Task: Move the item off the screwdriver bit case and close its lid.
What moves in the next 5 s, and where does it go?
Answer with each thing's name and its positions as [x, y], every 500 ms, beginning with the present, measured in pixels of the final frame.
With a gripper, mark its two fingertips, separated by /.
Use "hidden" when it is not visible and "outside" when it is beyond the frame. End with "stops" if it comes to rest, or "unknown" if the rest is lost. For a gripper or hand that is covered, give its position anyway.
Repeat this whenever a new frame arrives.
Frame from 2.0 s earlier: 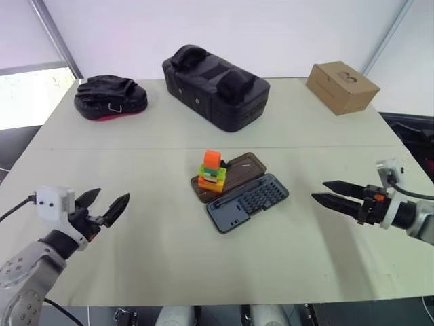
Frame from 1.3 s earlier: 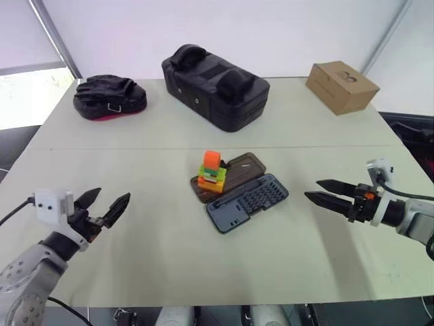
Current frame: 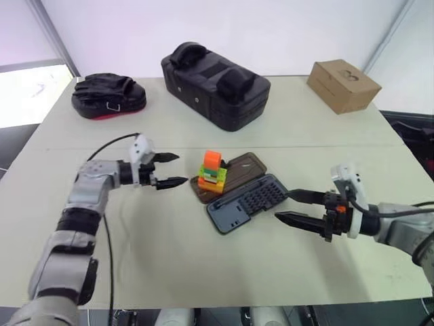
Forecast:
multicolored toy block tower: [212, 173] [212, 173] [216, 174] [204, 125] [162, 131] [121, 149] [79, 168] [86, 180] [89, 182] stops
left gripper: [180, 157]/[189, 179] [206, 165]/[211, 190] [211, 174]/[215, 188] [204, 134]/[209, 145] [162, 137]/[173, 143] [119, 147]/[136, 149] [76, 158]/[99, 155] [111, 142]/[136, 154] [172, 139]/[186, 157] [206, 158]/[212, 174] [212, 174]/[213, 178]
right gripper: [284, 194]/[274, 215] [290, 199]/[277, 221] [292, 198]/[277, 219] [284, 191]/[270, 211] [273, 184]/[260, 204] [265, 182]/[254, 201] [257, 180]/[248, 198] [265, 173]/[256, 193] [276, 181]/[267, 204] [279, 193]/[266, 217] [282, 188]/[269, 213]

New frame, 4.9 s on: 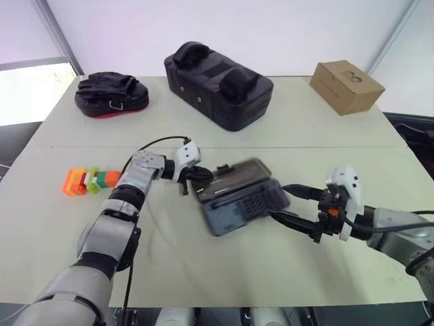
screwdriver bit case with tinted lid: [239, 196] [235, 206] [230, 213] [226, 219] [224, 222] stops
left gripper: [212, 174]/[213, 178] [212, 176]/[214, 179] [211, 175]/[211, 185] [209, 175]/[209, 192] [197, 152]/[203, 173] [194, 201]/[198, 212] [195, 249]/[195, 252] [199, 241]/[199, 244] [193, 240]/[193, 243] [193, 240]/[193, 242] [195, 244]/[195, 248]
right gripper: [281, 187]/[268, 213] [285, 189]/[272, 213] [284, 197]/[273, 223] [283, 205]/[274, 233] [283, 186]/[274, 213] [276, 166]/[267, 191] [259, 169]/[253, 195] [256, 172]/[250, 197] [250, 173]/[245, 198] [242, 183]/[239, 197] [244, 188]/[244, 192]

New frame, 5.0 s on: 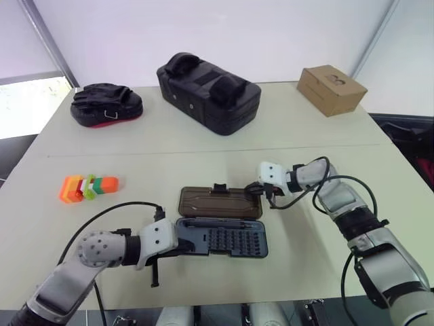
screwdriver bit case with tinted lid: [222, 222] [222, 219] [220, 217] [219, 215] [218, 213] [219, 214] [221, 223] [223, 232] stops
left gripper: [195, 244]/[195, 248] [196, 244]/[196, 247] [201, 237]/[201, 240] [201, 220]/[201, 223] [192, 198]/[193, 201] [189, 189]/[190, 192] [192, 209]/[193, 212] [195, 229]/[197, 233] [205, 201]/[206, 203] [227, 206]/[227, 209] [237, 209]/[237, 211]
right gripper: [244, 188]/[244, 192] [245, 182]/[245, 184] [246, 179]/[246, 181] [246, 178]/[246, 180] [246, 177]/[246, 179] [250, 172]/[249, 179] [266, 161]/[262, 175] [283, 149]/[275, 170] [247, 209]/[245, 217] [233, 251]/[234, 255] [231, 252]/[232, 256]

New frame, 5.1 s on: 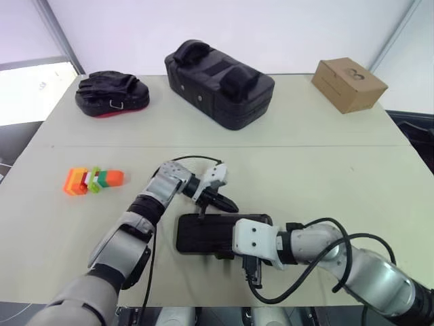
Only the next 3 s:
screwdriver bit case with tinted lid: [223, 234] [223, 234] [223, 234] [223, 231] [219, 230] [220, 228] [223, 225]
left gripper: [238, 209]/[239, 211] [239, 207]/[239, 210] [239, 209]/[239, 211] [235, 209]/[235, 212] [231, 209]/[230, 211] [233, 207]/[232, 210] [236, 205]/[235, 208]
right gripper: [231, 251]/[231, 255] [226, 256]/[227, 260] [218, 255]/[218, 259] [218, 253]/[219, 256] [212, 250]/[212, 253] [211, 246]/[212, 249] [212, 241]/[213, 244]

